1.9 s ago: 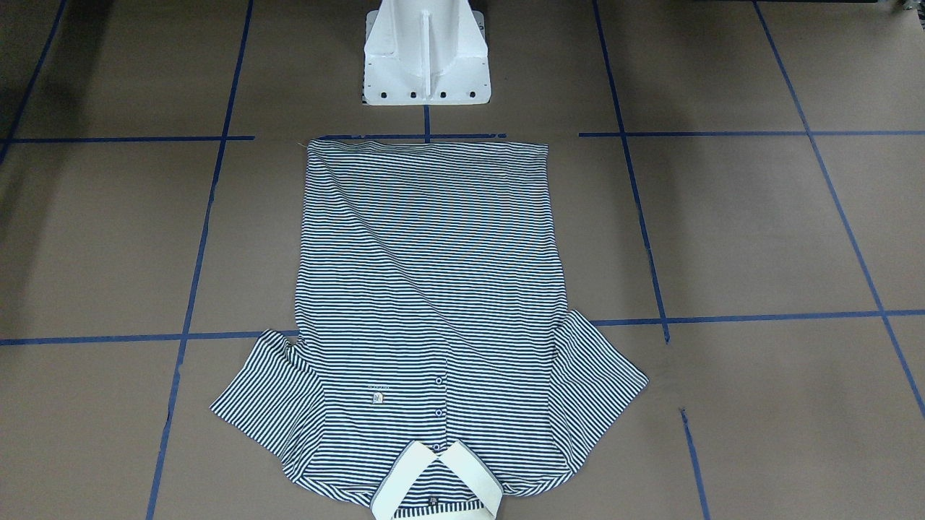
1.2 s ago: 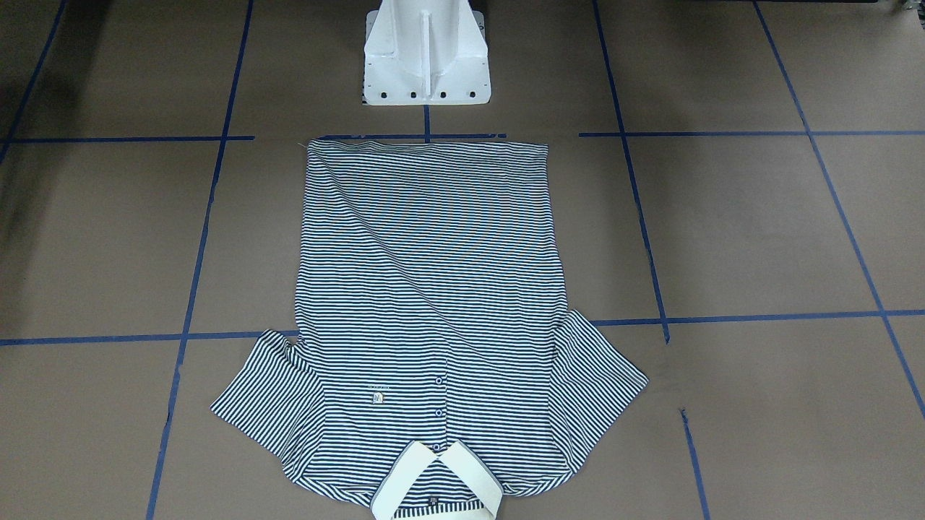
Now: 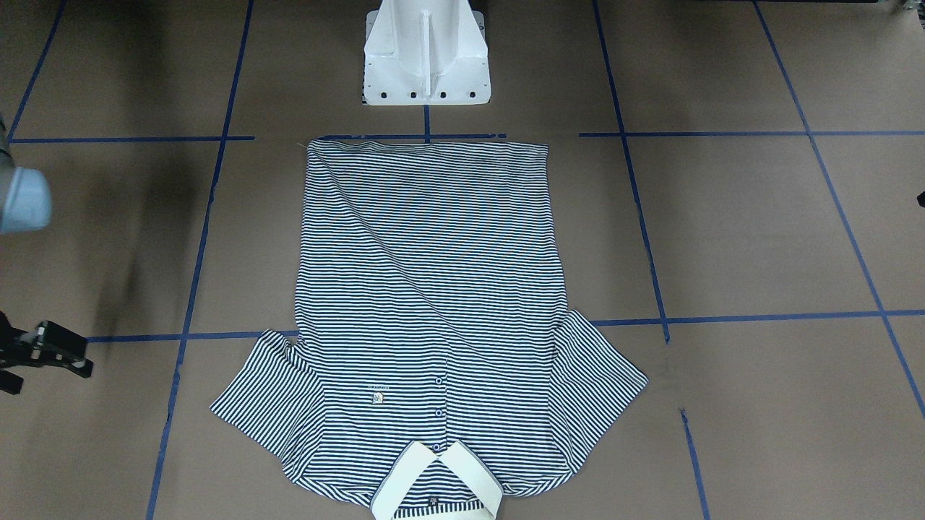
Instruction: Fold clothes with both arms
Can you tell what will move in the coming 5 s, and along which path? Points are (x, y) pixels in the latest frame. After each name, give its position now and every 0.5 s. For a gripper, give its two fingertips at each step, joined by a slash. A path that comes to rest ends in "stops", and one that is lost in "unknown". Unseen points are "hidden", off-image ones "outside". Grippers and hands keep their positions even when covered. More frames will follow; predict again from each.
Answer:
robot's left gripper: outside/(920, 206) outside/(913, 192) outside/(912, 188) outside/(913, 190) outside/(914, 191) outside/(913, 190) outside/(913, 189) outside/(912, 186) outside/(912, 185) outside/(910, 195) outside/(891, 244)
robot's right gripper: (82, 371)/(17, 387) (182, 397)/(122, 402) (218, 403)/(169, 404) (231, 411)/(191, 411) (224, 412)/(205, 413) (227, 412)/(227, 412) (295, 381)/(295, 381) (363, 382)/(363, 382) (363, 404)/(362, 404) (370, 416)/(334, 408) (392, 395)/(335, 389)

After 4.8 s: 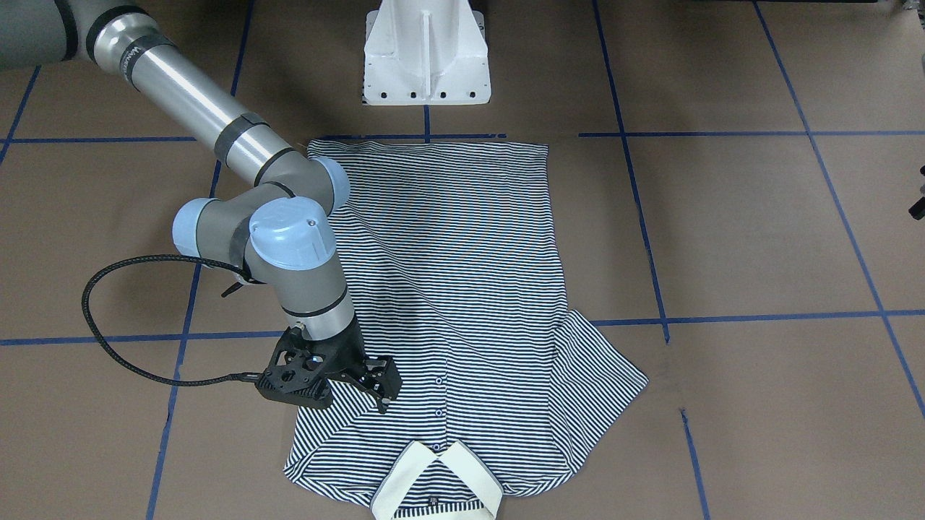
robot's left gripper: outside/(911, 219) (860, 309)/(803, 289) (690, 340)/(644, 337) (639, 372)/(607, 374) (667, 381)/(635, 382) (665, 380)/(633, 382) (655, 378)/(627, 379) (637, 377)/(628, 377) (597, 368)/(596, 368) (544, 380)/(543, 380) (535, 387)/(533, 387)
robot's right gripper: (384, 412)/(329, 401) (374, 359)/(318, 358) (269, 320)/(215, 326) (239, 321)/(185, 326) (242, 324)/(188, 329) (244, 321)/(190, 327) (244, 320)/(190, 327) (246, 317)/(192, 324) (247, 316)/(192, 323) (246, 312)/(192, 319) (252, 305)/(198, 313)

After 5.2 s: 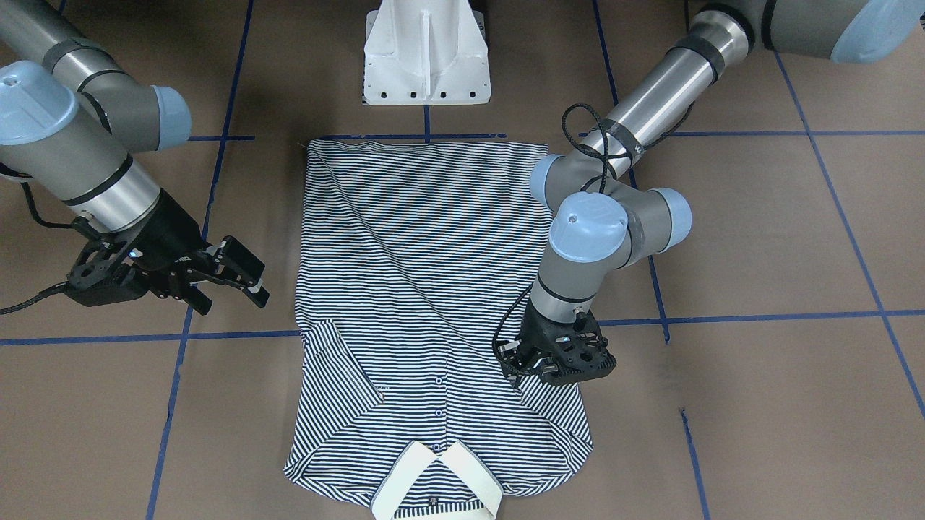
robot's left gripper: (536, 380)/(519, 383) (546, 314)/(506, 312) (521, 263)/(482, 253) (526, 257)/(490, 245) (528, 260)/(492, 249) (525, 259)/(489, 247) (524, 258)/(488, 247) (523, 258)/(487, 247) (520, 252)/(484, 242) (528, 185)/(497, 180) (536, 163)/(506, 161)
robot's right gripper: (264, 304)/(211, 312) (302, 269)/(256, 269) (266, 174)/(234, 166) (304, 141)/(274, 128) (333, 148)/(305, 131) (323, 164)/(296, 146) (323, 159)/(301, 144) (313, 151)/(313, 150) (313, 137)/(312, 137) stops

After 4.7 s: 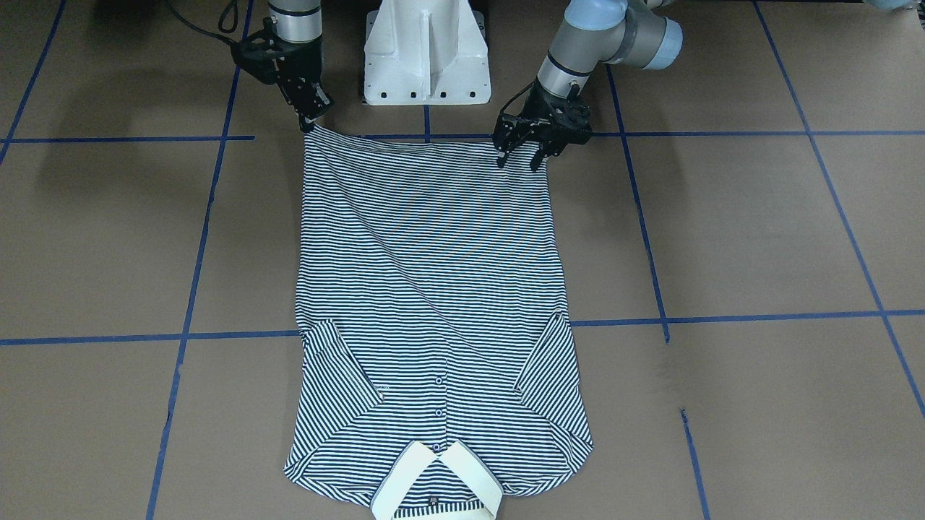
striped polo shirt: (435, 329) (435, 329) (435, 329) (435, 329) (435, 329) (435, 328) (432, 300) (430, 282) (430, 302) (432, 334) (433, 339)
robot's left gripper: (530, 171)/(499, 167) (541, 161)/(510, 161) (549, 158)/(519, 159) (554, 151)/(524, 154) (551, 150)/(527, 153) (536, 149)/(535, 149) (521, 116)/(520, 116) (517, 86)/(516, 86) (516, 146)/(514, 146) (565, 307)/(564, 307) (595, 375)/(593, 375)
robot's right gripper: (308, 134)/(307, 133) (309, 133)/(309, 133) (311, 132)/(311, 132) (312, 131)/(311, 131) (312, 131)/(311, 131) (312, 131)/(312, 131) (312, 114)/(312, 114) (311, 83)/(311, 83) (305, 125)/(304, 125) (300, 234)/(299, 233) (277, 336)/(277, 336)

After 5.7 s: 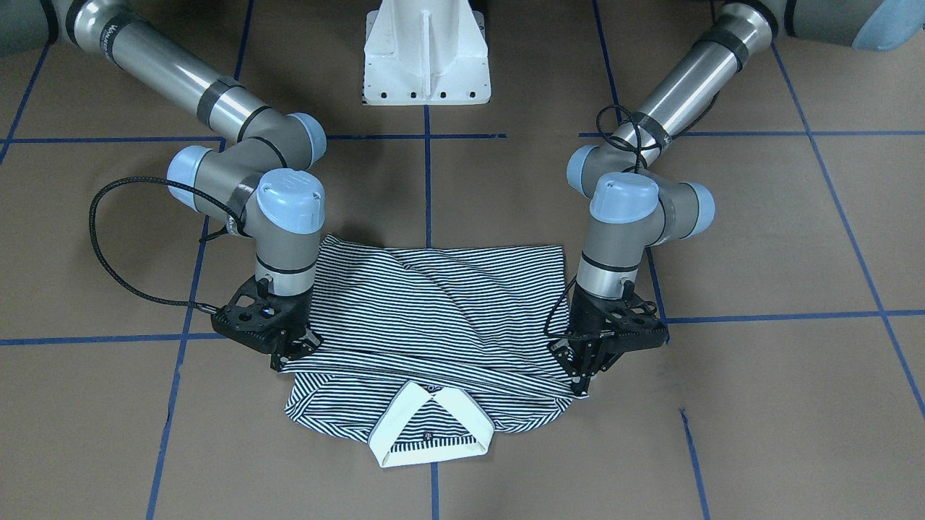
robot's left gripper: (578, 393)/(577, 393) (577, 393)/(576, 393) (578, 381)/(577, 381) (584, 370)/(583, 370) (593, 356)/(592, 356) (596, 357)/(594, 356) (592, 365)/(591, 365) (593, 367)/(589, 367) (592, 367)/(577, 366) (586, 361)/(564, 360) (584, 357)/(562, 355)
robot's right gripper: (279, 369)/(278, 369) (284, 375)/(284, 375) (293, 362)/(293, 362) (280, 369)/(279, 369) (283, 349)/(282, 348) (280, 364)/(280, 364) (281, 389)/(280, 389) (284, 399)/(283, 399) (295, 407)/(281, 403) (316, 402)/(275, 389) (307, 329)/(271, 314)

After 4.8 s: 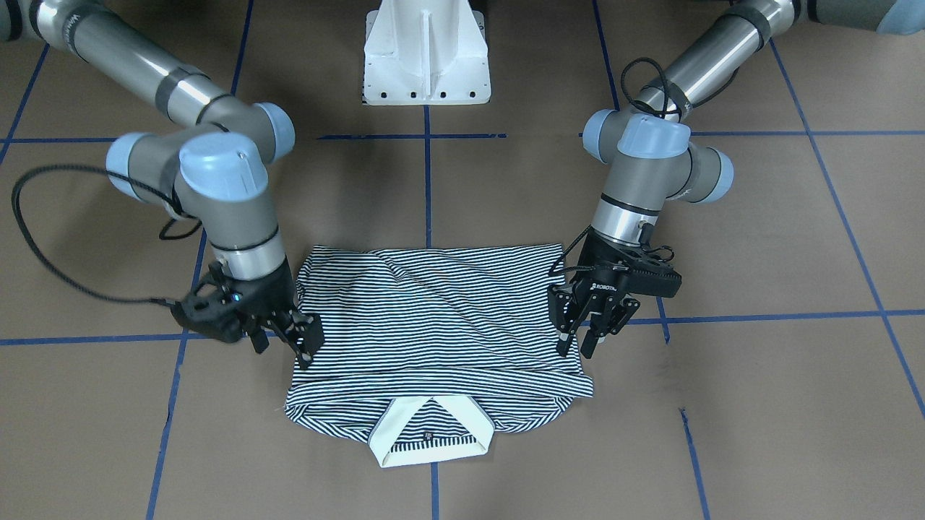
striped polo shirt: (434, 345) (434, 345) (434, 345) (434, 345) (433, 344) (433, 342) (420, 315) (394, 259) (378, 222) (376, 209) (374, 197)
robot's left gripper: (583, 357)/(561, 355) (586, 356)/(563, 355) (590, 355)/(566, 354) (592, 352)/(567, 351) (592, 351)/(568, 349) (589, 350)/(566, 348) (586, 349)/(562, 347) (562, 329)/(539, 325) (522, 290)/(501, 285) (536, 249)/(515, 245) (548, 215)/(525, 216)
robot's right gripper: (307, 367)/(266, 352) (325, 286)/(293, 272) (326, 271)/(296, 258) (330, 264)/(306, 254) (322, 260)/(309, 255) (312, 254)/(311, 254) (302, 221)/(302, 221) (311, 140)/(311, 140) (333, 62)/(333, 62) (326, 57)/(314, 54) (317, 78)/(272, 73)

